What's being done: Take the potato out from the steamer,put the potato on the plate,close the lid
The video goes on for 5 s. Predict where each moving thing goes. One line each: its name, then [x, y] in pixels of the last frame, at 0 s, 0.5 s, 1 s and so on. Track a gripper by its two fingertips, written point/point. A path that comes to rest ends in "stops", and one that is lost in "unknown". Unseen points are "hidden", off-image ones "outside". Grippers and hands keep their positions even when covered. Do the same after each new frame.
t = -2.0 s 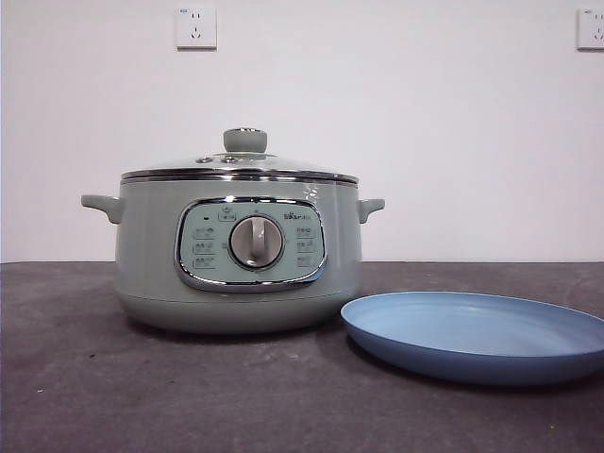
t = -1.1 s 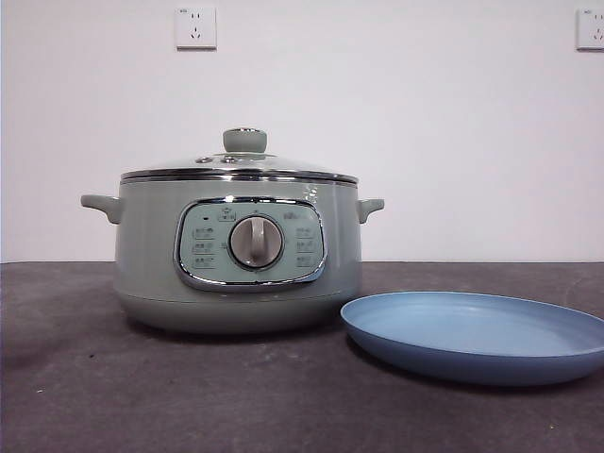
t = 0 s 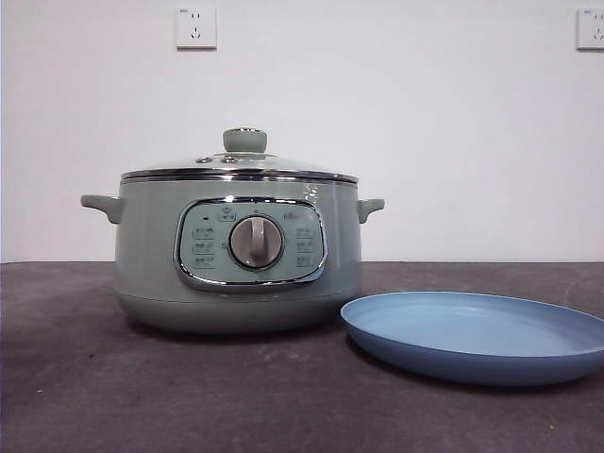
glass steamer lid with knob: [241, 162] [241, 162] [241, 162] [241, 162] [241, 162] [241, 162] [237, 156] [171, 46] [101, 6] [59, 1] hidden
left gripper: outside outside [77, 27]/[128, 1] [181, 94]/[235, 58] [222, 145]/[270, 129] [227, 146]/[261, 142] [224, 140]/[258, 135] [157, 15]/[200, 10] outside outside outside
right gripper: outside outside outside outside outside outside outside [494, 0]/[557, 43] [343, 34]/[403, 84] [224, 118]/[289, 144] [196, 220]/[251, 209]

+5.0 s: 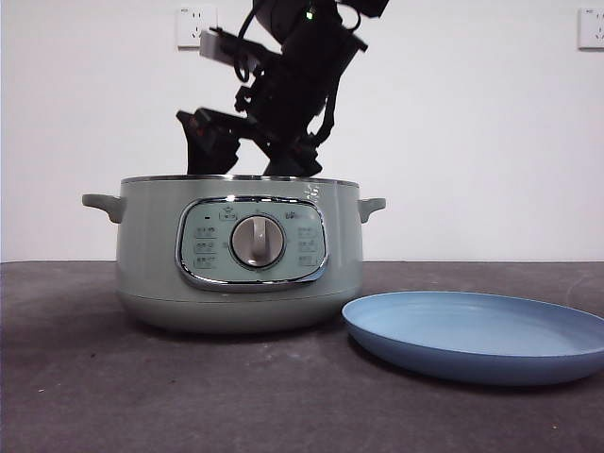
glass steamer lid with knob: hidden hidden hidden hidden [75, 0] [97, 3] [152, 26] [198, 95] [222, 145] [235, 159] [242, 162]
brown potato: hidden hidden hidden [404, 3] [486, 71] [492, 243] [492, 294] [497, 315] [503, 316] stops
left gripper: outside outside outside outside outside outside outside [198, 97]/[236, 93] [210, 119]/[244, 112] [224, 142]/[257, 137] [229, 147]/[262, 141]
right gripper: [195, 219]/[251, 208] [219, 253]/[259, 243] [252, 205]/[289, 197] [375, 4]/[440, 4] [450, 83]/[528, 73] [453, 257]/[533, 250] [453, 306]/[535, 300] [446, 323]/[543, 323] [443, 321]/[548, 326] [441, 302]/[544, 310] [441, 301]/[543, 309]

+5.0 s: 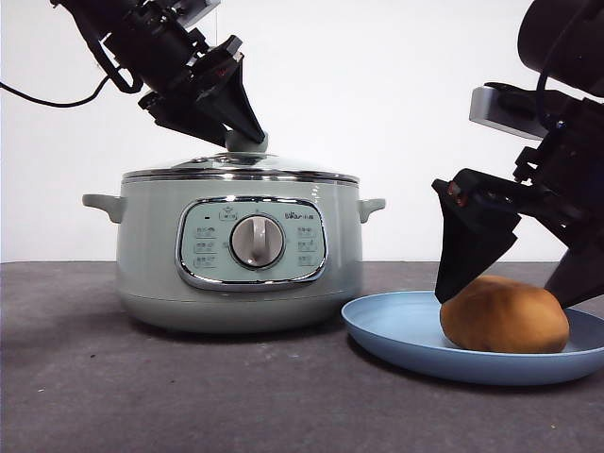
left gripper: [229, 147]/[262, 142] [214, 133]/[262, 121] outside outside outside outside outside outside outside outside outside
right gripper: [441, 302]/[544, 310] [436, 270]/[530, 284] [467, 141]/[557, 195] [446, 21]/[521, 48] [439, 0]/[512, 19] stops

